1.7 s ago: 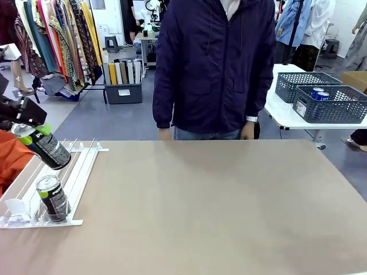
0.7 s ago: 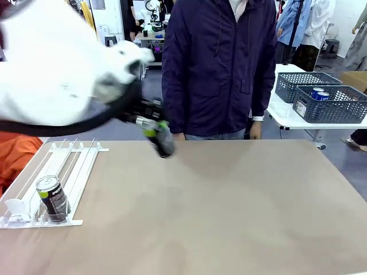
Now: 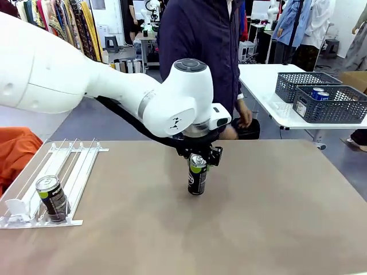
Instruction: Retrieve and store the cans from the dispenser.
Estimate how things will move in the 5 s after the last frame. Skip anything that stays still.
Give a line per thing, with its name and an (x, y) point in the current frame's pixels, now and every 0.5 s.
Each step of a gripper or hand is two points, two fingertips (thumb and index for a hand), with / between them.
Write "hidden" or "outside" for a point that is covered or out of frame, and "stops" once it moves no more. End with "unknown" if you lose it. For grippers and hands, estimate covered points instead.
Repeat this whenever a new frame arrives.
gray perforated plastic basket: (308, 87) (308, 87) (305, 100) (300, 122) (295, 143) (292, 173) (302, 180) stops
hand on the left: (237, 137)/(233, 142) (279, 100)/(277, 105) (285, 92)/(284, 97) (267, 104)/(267, 110) (249, 115)/(249, 122) (245, 131)/(243, 137) (252, 136)/(249, 142) (188, 142)/(183, 147) (189, 140)/(185, 145) (191, 138)/(187, 143) (202, 136)/(197, 143)
hand on the right: (242, 121)/(243, 127) (270, 84)/(272, 86) (281, 78)/(284, 79) (280, 94)/(286, 93) (280, 109)/(288, 108) (286, 133)/(293, 128) (296, 136)/(301, 134) (248, 138)/(252, 143) (250, 139)/(253, 144) stops
robot's left gripper: (209, 170)/(192, 165) (211, 171)/(194, 165) (216, 165)/(191, 158) (195, 139)/(169, 135) (92, 116)/(81, 126) (24, 107)/(31, 131) (26, 108)/(33, 132) (25, 107)/(32, 131) (28, 109)/(33, 133) (47, 147)/(23, 156) (54, 168)/(24, 173)

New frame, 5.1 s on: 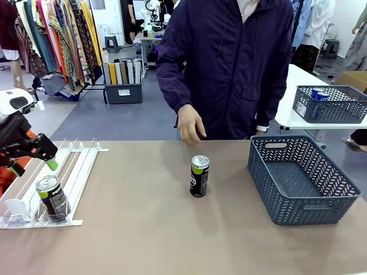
black and green Pepsi can: (200, 176) (200, 176) (264, 135) (291, 152) (295, 158) stops
black and green Pepsi can: (53, 199) (53, 199) (53, 199) (53, 199) (53, 198) (53, 195) (52, 182) (44, 163) (50, 165) (75, 162) (160, 147)
hand on the left: (205, 136)/(199, 143) (207, 158)/(201, 172) (265, 113)/(265, 128) (303, 139)/(301, 149) (266, 135)/(263, 144) (214, 127)/(212, 135) (182, 140)/(177, 143) (181, 142)/(177, 147) (174, 144)/(169, 148) (167, 145)/(163, 150) outside
hand on the right: (251, 142)/(254, 146) (246, 141)/(249, 145) outside (242, 139)/(246, 142) (245, 139)/(249, 143) (248, 139)/(252, 144) (249, 140)/(253, 145) (249, 141)/(252, 145) (242, 142)/(246, 146) (236, 143)/(239, 147) (231, 143)/(234, 148)
robot's left gripper: (54, 169)/(24, 173) (64, 176)/(35, 179) (63, 187)/(34, 188) (61, 190)/(31, 191) (60, 189)/(40, 189) (60, 188)/(40, 188) (56, 169)/(38, 167) (41, 153)/(24, 151) (43, 156)/(26, 155) (77, 142)/(63, 145) (183, 139)/(166, 141)

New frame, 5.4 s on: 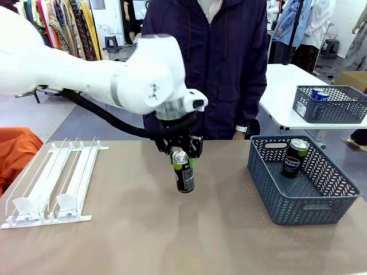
black and green Pepsi can: (183, 172) (182, 176) (179, 179) (186, 175) (193, 172) (200, 168) (236, 163) (272, 158) stops
hand on the left: outside outside outside outside outside (204, 153)/(198, 167) (236, 144)/(232, 156) (268, 134)/(265, 145) (226, 136)/(222, 144) (183, 139)/(178, 143) (221, 129)/(216, 133)
hand on the right: (232, 142)/(236, 147) (235, 141)/(239, 146) (236, 141)/(240, 146) (236, 140)/(240, 145) (236, 139)/(239, 144) (236, 138)/(239, 143) outside outside outside (248, 139)/(252, 144) (257, 131)/(265, 133)
robot's left gripper: (192, 166)/(175, 162) (191, 171)/(174, 166) (195, 167)/(170, 161) (195, 162)/(168, 156) (137, 132)/(115, 138) (46, 130)/(44, 155) (41, 130)/(44, 156) stops

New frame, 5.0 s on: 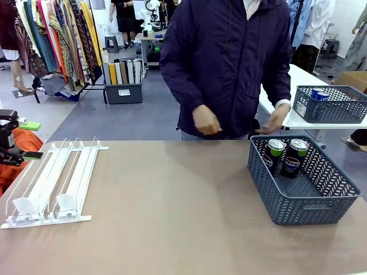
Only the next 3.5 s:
black and green Pepsi can: (295, 158) (293, 155) (289, 129) (292, 74) (291, 69) (291, 84) stops
black and green Pepsi can: (272, 158) (271, 155) (274, 131) (299, 77) (297, 70) (296, 88) stops
gray perforated plastic basket: (302, 180) (301, 176) (300, 147) (319, 82) (313, 71) (307, 87) stops
hand on the left: (221, 129)/(216, 133) (257, 138)/(254, 156) (261, 121)/(267, 136) (300, 75)/(306, 80) (305, 69)/(305, 72) (299, 84)/(296, 89) (254, 113)/(249, 120) (176, 144)/(172, 148)
hand on the right: (257, 131)/(265, 133) (299, 135)/(308, 137) (279, 114)/(285, 110) (282, 65)/(285, 63) outside outside (254, 105)/(259, 109) (236, 137)/(240, 140)

